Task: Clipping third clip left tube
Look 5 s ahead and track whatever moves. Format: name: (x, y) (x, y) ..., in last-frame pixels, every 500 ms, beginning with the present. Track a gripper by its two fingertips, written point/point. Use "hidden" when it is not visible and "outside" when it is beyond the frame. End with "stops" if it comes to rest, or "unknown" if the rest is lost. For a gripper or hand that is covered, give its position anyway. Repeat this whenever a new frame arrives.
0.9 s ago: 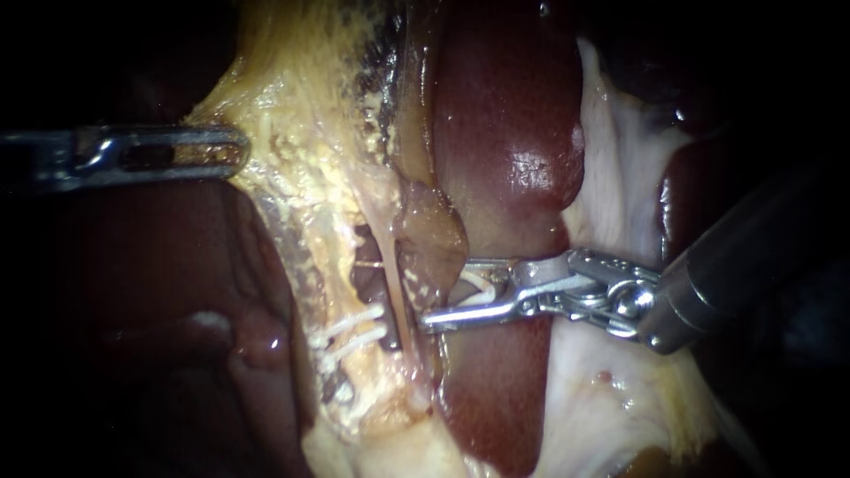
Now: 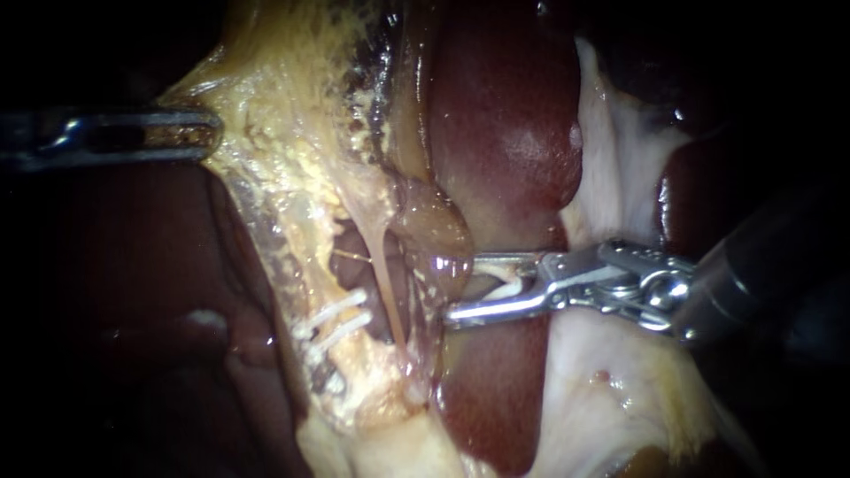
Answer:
white surgical clip: (486, 283) (523, 244) (401, 269) (369, 271) (356, 280) (346, 285) (338, 289) (316, 293) (284, 294) (262, 278) (270, 247)
right gripper: (445, 260)/(445, 316) (474, 220)/(482, 274) (358, 248)/(358, 301) (328, 250)/(323, 302) (318, 258)/(308, 313) (308, 263)/(300, 319) (297, 267)/(292, 323) (271, 274)/(270, 325) (238, 276)/(239, 322) (218, 262)/(219, 300) (227, 234)/(227, 259)

